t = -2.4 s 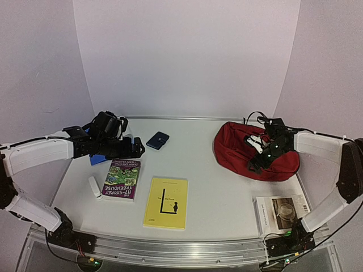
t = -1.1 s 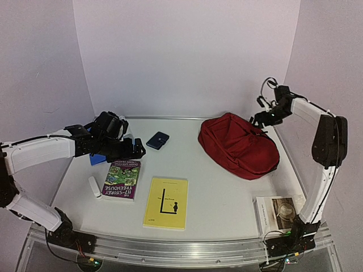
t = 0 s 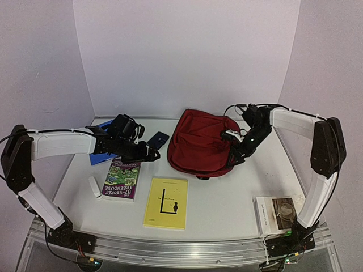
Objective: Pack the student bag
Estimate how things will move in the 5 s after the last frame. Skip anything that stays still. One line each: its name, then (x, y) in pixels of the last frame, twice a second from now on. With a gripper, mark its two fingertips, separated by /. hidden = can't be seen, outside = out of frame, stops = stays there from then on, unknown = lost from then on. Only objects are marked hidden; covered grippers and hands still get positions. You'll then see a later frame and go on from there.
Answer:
red backpack: (203, 143) (203, 143) (203, 143) (210, 146) (218, 150) (218, 152) (216, 153) (213, 155) stops
robot's left gripper: (139, 159)/(159, 157) (142, 160)/(162, 157) (143, 160)/(163, 157) (142, 160)/(162, 157) (154, 166)/(172, 163) (178, 172)/(190, 169) (179, 156)/(186, 154) (166, 153)/(182, 154) (199, 166)/(211, 172) (203, 169)/(210, 173) (205, 173)/(208, 174)
robot's right gripper: (227, 166)/(235, 160) (230, 128)/(243, 126) (228, 131)/(238, 129) (249, 143)/(249, 143) (245, 152)/(258, 154) (241, 164)/(252, 159) (224, 178)/(232, 173) (225, 155)/(234, 148) (222, 163)/(232, 158) stops

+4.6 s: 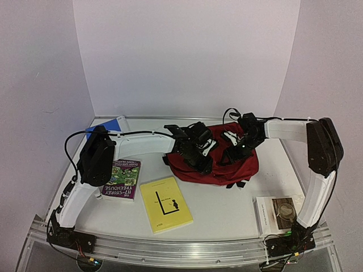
red backpack: (213, 155) (214, 155) (220, 154) (226, 152) (227, 151) (227, 151) (227, 151) (227, 153) (228, 154) stops
robot's left gripper: (204, 170)/(210, 173) (206, 173)/(207, 174) (203, 169)/(203, 169) (189, 174)/(190, 174) (199, 165)/(199, 165) (201, 160)/(201, 160) (195, 161)/(196, 161) (178, 157)/(179, 157) (184, 159)/(185, 159) (191, 161)/(191, 161) (182, 164)/(182, 164)
robot's right gripper: (221, 163)/(231, 159) (221, 164)/(231, 159) (232, 166)/(241, 162) (243, 162)/(251, 156) (238, 145)/(247, 139) (218, 165)/(224, 160) (217, 169)/(217, 169) (232, 166)/(232, 166) (246, 163)/(254, 153) (215, 168)/(221, 158) (231, 174)/(231, 173)

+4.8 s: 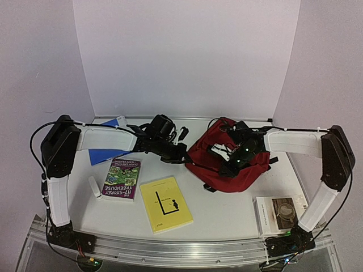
red backpack: (229, 156) (230, 154) (228, 155) (227, 155) (227, 155) (227, 155) (229, 156) (230, 157) (230, 158) (225, 159) (220, 157)
robot's left gripper: (189, 161)/(190, 161) (186, 159)/(187, 159) (194, 170)/(194, 170) (195, 169)/(196, 169) (194, 166)/(194, 166) (193, 165)/(193, 165) (188, 164)/(189, 164) (191, 157)/(191, 157) (187, 151)/(188, 150) (178, 145)/(186, 143) (164, 150)/(177, 145)
robot's right gripper: (220, 173)/(220, 173) (239, 161)/(239, 160) (218, 159)/(225, 148) (205, 170)/(210, 164) (207, 172)/(209, 170) (208, 172)/(208, 172) (213, 166)/(213, 166) (221, 171)/(221, 171) (226, 173)/(226, 173) (206, 155)/(206, 155) (220, 123)/(220, 123)

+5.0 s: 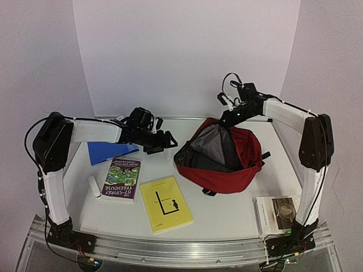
red backpack: (220, 157) (231, 154) (233, 153) (233, 153) (232, 157) (228, 161) (217, 162) (197, 163) (192, 164) (192, 164) (213, 157)
robot's left gripper: (164, 150)/(177, 145) (184, 170)/(200, 167) (193, 168)/(210, 169) (214, 143)/(231, 145) (206, 172)/(213, 175) (195, 177)/(200, 180) (182, 171)/(189, 174) (166, 156)/(184, 159) (132, 146)/(151, 143) (125, 152)/(145, 148) (111, 147)/(131, 153)
robot's right gripper: (220, 123)/(220, 123) (238, 145)/(238, 145) (238, 141)/(238, 141) (236, 144)/(236, 144) (238, 141)/(238, 141) (244, 118)/(244, 118) (242, 136)/(243, 136) (235, 125)/(249, 121) (228, 116)/(243, 113) (198, 157)/(210, 150) (224, 154)/(236, 148)

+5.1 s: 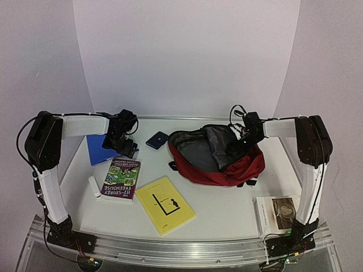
blue clip file folder: (110, 141) (110, 141) (111, 141) (111, 139) (112, 138) (113, 136) (116, 123) (147, 110) (167, 115) (179, 127) (187, 136)
robot's left gripper: (112, 148)/(130, 155) (119, 141)/(131, 154) (125, 142)/(131, 153) (128, 142)/(130, 148) (129, 145)/(129, 145) (130, 133)/(130, 133) (129, 101)/(129, 102) (137, 79)/(138, 79) (156, 97)/(156, 97) (162, 103)/(162, 103) (168, 113)/(168, 113)
robot's right gripper: (227, 153)/(239, 148) (233, 147)/(245, 141) (232, 146)/(245, 142) (232, 146)/(244, 142) (232, 146)/(245, 142) (229, 141)/(242, 138) (228, 133)/(240, 131) (229, 117)/(241, 114) (239, 101)/(245, 88) (221, 116)/(225, 97) (213, 131)/(214, 110)

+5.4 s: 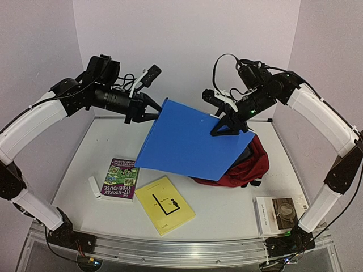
blue clip file folder: (192, 142) (207, 118) (221, 98) (220, 122) (214, 135) (214, 136) (217, 126) (219, 119) (218, 116) (188, 112) (145, 107)
robot's left gripper: (167, 114)/(167, 114) (149, 93)/(164, 101) (131, 88)/(148, 85) (145, 103)/(157, 100) (161, 120)/(168, 117) (164, 128)/(171, 125) (164, 137)/(171, 127) (181, 133)/(182, 126) (184, 128)/(184, 127) (165, 118)/(165, 116) (130, 116)/(131, 115)
robot's right gripper: (211, 133)/(211, 125) (219, 119)/(220, 116) (242, 100)/(243, 97) (242, 123)/(242, 121) (239, 139)/(240, 137) (239, 141)/(240, 140) (236, 132)/(237, 130) (234, 127)/(234, 125) (232, 123)/(233, 121) (238, 128)/(242, 111) (221, 123)/(236, 103)

